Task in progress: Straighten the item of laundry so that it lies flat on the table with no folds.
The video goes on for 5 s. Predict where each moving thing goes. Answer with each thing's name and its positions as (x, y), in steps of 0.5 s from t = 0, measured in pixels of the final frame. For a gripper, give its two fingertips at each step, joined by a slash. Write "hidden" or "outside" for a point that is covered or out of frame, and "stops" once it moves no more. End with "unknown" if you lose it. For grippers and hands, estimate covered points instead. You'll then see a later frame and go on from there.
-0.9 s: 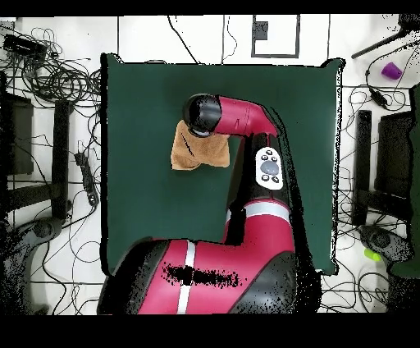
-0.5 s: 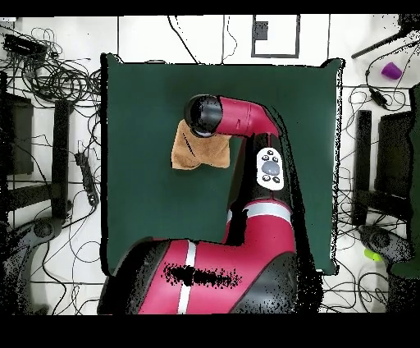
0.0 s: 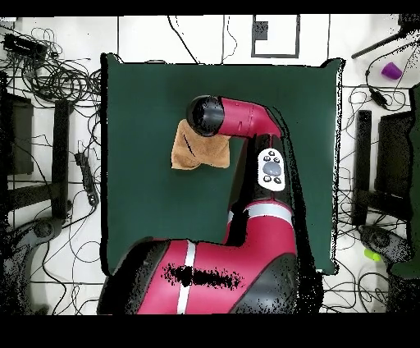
tan towel: (201, 144) (201, 144) (200, 146) (199, 146) (199, 146) (199, 146) (200, 147) (201, 152) (203, 158) (206, 165) (204, 174)
gripper: (209, 108)/(221, 111) (211, 110)/(223, 113) (209, 117)/(221, 120) (207, 115)/(219, 117) (207, 116)/(219, 118) (207, 116)/(219, 118) (207, 117)/(220, 120) (207, 128)/(219, 130) (213, 141)/(226, 143) (219, 154)/(231, 156) (215, 163)/(228, 164)

